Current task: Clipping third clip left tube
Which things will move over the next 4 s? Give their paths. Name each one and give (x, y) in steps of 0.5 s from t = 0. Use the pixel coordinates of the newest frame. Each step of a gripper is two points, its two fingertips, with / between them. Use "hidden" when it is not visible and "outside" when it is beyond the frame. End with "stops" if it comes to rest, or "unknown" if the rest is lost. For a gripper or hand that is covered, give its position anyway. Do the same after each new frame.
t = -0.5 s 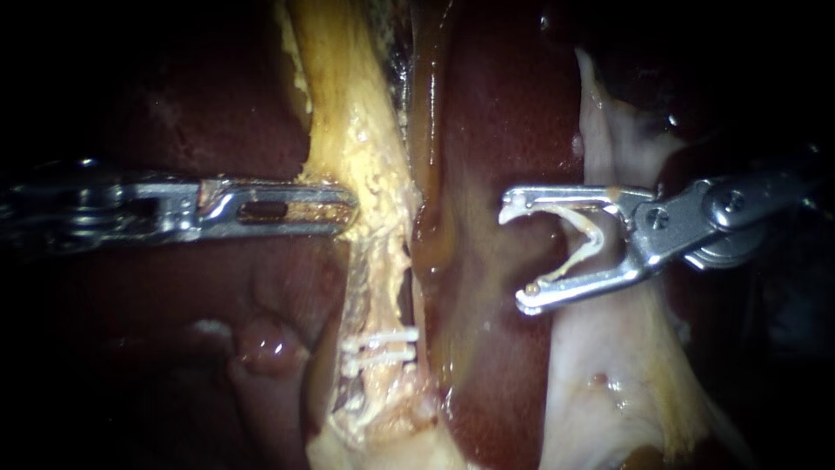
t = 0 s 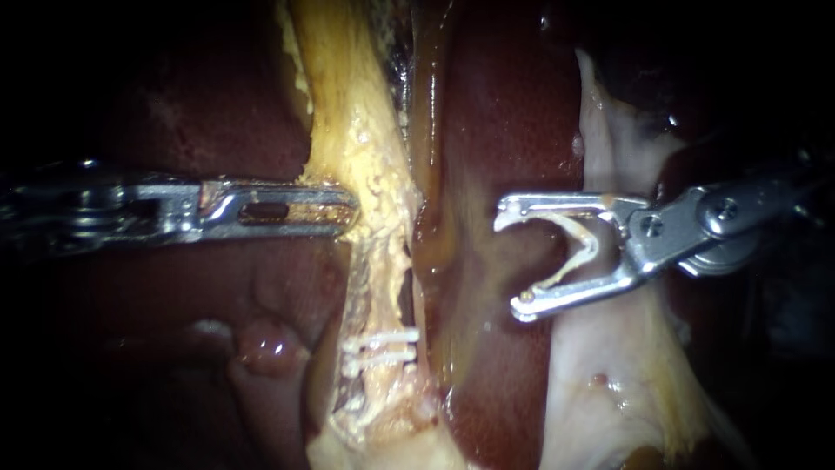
white surgical clip: (555, 249) (501, 266) (448, 283) (402, 299) (383, 309) (362, 319) (340, 315) (327, 295) (324, 281)
yellow gallbladder with duct: (361, 176) (346, 173) (330, 170) (316, 166) (308, 163) (304, 160) stops
left gripper: (357, 204)/(355, 222) (323, 193)/(319, 214) (288, 183)/(284, 205) (257, 173)/(253, 197) (245, 165)/(241, 189) stops
right gripper: (500, 205)/(515, 311) (452, 229)/(466, 321) (405, 253)/(416, 331) (362, 275)/(372, 342) (341, 286)/(356, 353) (319, 297)/(336, 364) (296, 300)/(314, 360) (279, 292)/(294, 330) (277, 287)/(285, 306)

